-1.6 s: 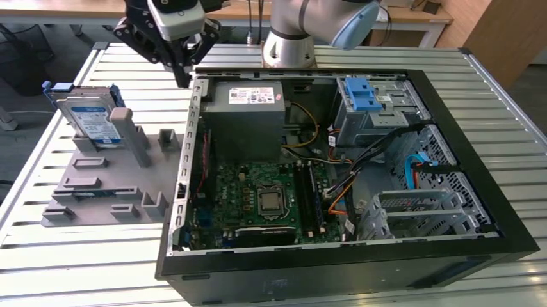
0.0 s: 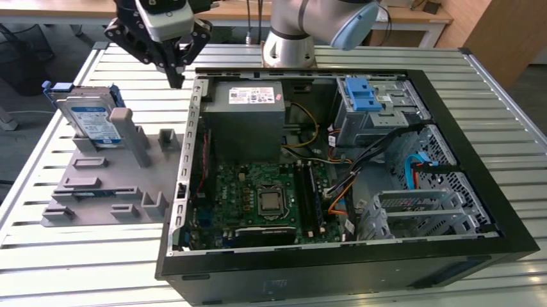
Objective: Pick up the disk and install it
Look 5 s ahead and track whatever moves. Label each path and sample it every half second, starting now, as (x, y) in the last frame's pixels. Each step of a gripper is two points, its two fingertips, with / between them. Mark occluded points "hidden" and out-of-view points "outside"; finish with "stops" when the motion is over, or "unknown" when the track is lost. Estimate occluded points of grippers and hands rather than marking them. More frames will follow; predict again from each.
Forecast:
gripper: (180, 85)/(179, 85) (179, 85)/(178, 85) (177, 86)/(177, 86) (176, 86)/(176, 86) (175, 86)/(174, 86) (174, 86)/(173, 86) (173, 86)/(172, 86) (172, 86)/(171, 86) stops

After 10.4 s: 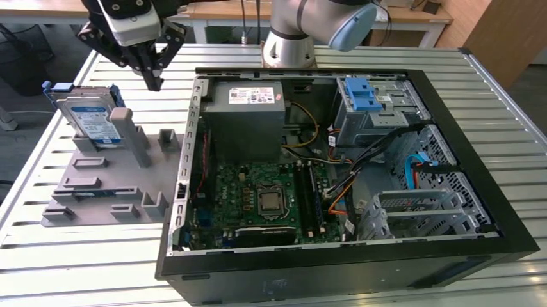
gripper: (158, 88)/(158, 88) (157, 88)/(157, 88) (157, 88)/(156, 88) (156, 88)/(155, 88) (156, 88)/(155, 88) (155, 88)/(155, 88) (149, 88)/(148, 88) (139, 87)/(139, 87) (133, 86)/(133, 86) stops

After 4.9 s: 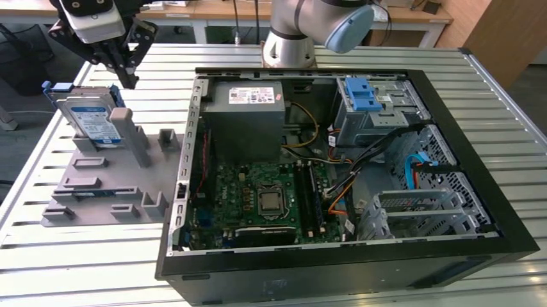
gripper: (133, 86)/(133, 86) (132, 86)/(132, 86) (128, 86)/(128, 86) (124, 86)/(124, 86) (124, 86)/(123, 86) (124, 86)/(123, 86) (122, 86)/(121, 86) (112, 86)/(111, 86) (102, 86)/(102, 85) stops

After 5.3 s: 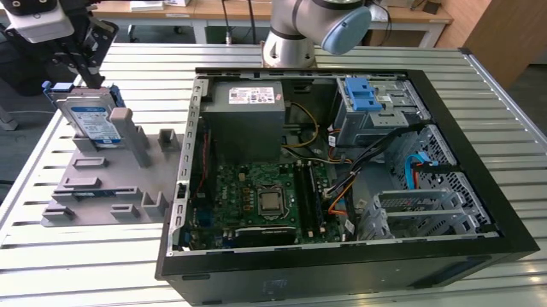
gripper: (99, 86)/(98, 86) (98, 86)/(97, 86) (91, 86)/(91, 86) (85, 86)/(84, 86) (85, 86)/(84, 86) (85, 86)/(84, 86) (79, 86)/(78, 86) (71, 83)/(70, 83) (67, 79)/(67, 79) (60, 77)/(60, 77) (59, 77)/(59, 77)

